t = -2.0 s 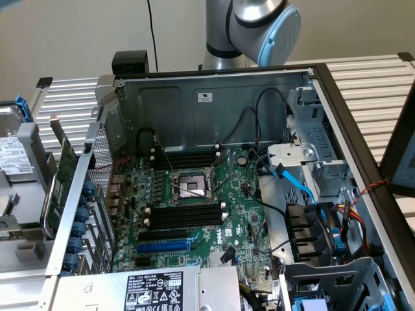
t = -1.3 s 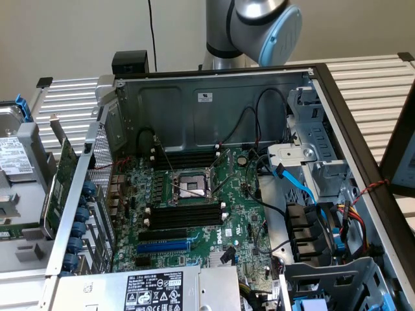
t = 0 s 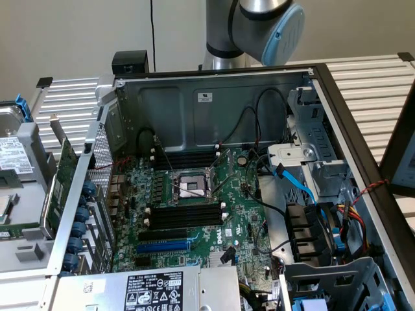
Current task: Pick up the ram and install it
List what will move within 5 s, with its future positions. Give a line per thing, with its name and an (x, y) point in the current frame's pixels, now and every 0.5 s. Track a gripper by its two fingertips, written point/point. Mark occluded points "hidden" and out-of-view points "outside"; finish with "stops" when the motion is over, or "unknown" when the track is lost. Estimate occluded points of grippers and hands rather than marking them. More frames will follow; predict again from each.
green RAM stick: (5, 179) (6, 164) (6, 149) (6, 132) (7, 122) (8, 112) (15, 105) (30, 103) (45, 101) (60, 100) (75, 98)
black robot gripper: outside outside outside outside outside outside (17, 104)/(19, 101) (36, 102)/(37, 99) (55, 100)/(56, 97) (74, 98)/(75, 95) (93, 97)/(94, 93)

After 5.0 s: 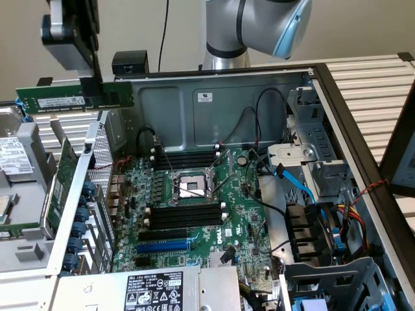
green RAM stick: (75, 98) (94, 97) (113, 96) (128, 95) (144, 94) (158, 92) (165, 86) (170, 81) (173, 77) (174, 75) (174, 73)
black robot gripper: (93, 97)/(94, 93) (112, 96)/(113, 93) (131, 95)/(131, 92) (146, 94)/(147, 90) (162, 92)/(162, 89) (175, 90)/(175, 87) (182, 84)/(182, 81) (186, 79)/(186, 75) (189, 74)/(189, 71) (189, 72)/(189, 69) (189, 70)/(189, 68)

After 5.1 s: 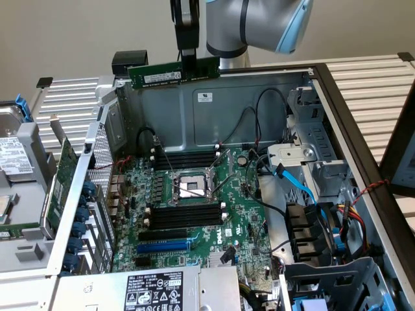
green RAM stick: (174, 73) (175, 74) (176, 78) (176, 84) (177, 90) (177, 95) (178, 100) (178, 106) (179, 112) (179, 118) (179, 123)
black robot gripper: (189, 70)/(189, 67) (189, 72)/(189, 69) (190, 76)/(190, 74) (191, 82)/(191, 80) (191, 87)/(191, 85) (191, 93)/(191, 90) (191, 98)/(191, 95) (192, 104)/(192, 101) (192, 110)/(192, 107) (193, 116)/(193, 113) (192, 121)/(192, 119)

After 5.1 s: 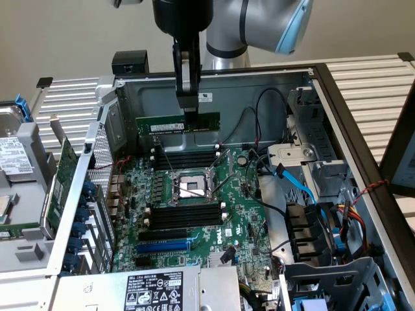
green RAM stick: (178, 124) (179, 129) (179, 133) (178, 135) (179, 140) (179, 145) (179, 149) (180, 154) (180, 158) (181, 161) (181, 165)
black robot gripper: (191, 122)/(191, 120) (192, 127)/(192, 124) (192, 131)/(192, 128) (191, 133)/(191, 131) (191, 138)/(191, 135) (191, 143)/(191, 140) (191, 147)/(191, 145) (191, 152)/(191, 149) (192, 156)/(192, 153) (192, 160)/(192, 157) (193, 163)/(193, 161)

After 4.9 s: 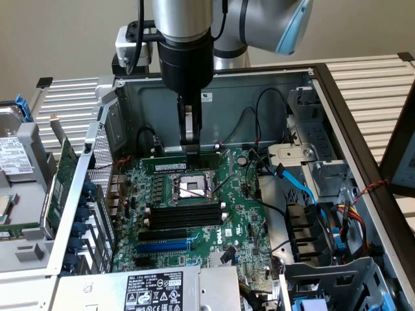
green RAM stick: (181, 165) (181, 169) (182, 174) (182, 178) (183, 182) (183, 187) (184, 192) (184, 196) (184, 199) stops
black robot gripper: (193, 163)/(193, 160) (193, 167)/(193, 165) (193, 173)/(193, 170) (194, 177)/(194, 174) (194, 181)/(194, 178) (194, 186)/(194, 183) (195, 191)/(195, 188) (195, 195)/(195, 192) (195, 197)/(195, 195) stops

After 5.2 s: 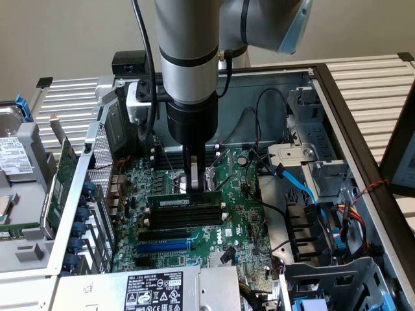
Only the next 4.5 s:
green RAM stick: (185, 201) (185, 203) (185, 204) (185, 205) (185, 207) (185, 208) stops
black robot gripper: (195, 200)/(195, 197) (196, 201)/(196, 198) (196, 202)/(196, 199) (196, 203)/(196, 201) (196, 205)/(196, 202) (196, 206)/(196, 203) stops

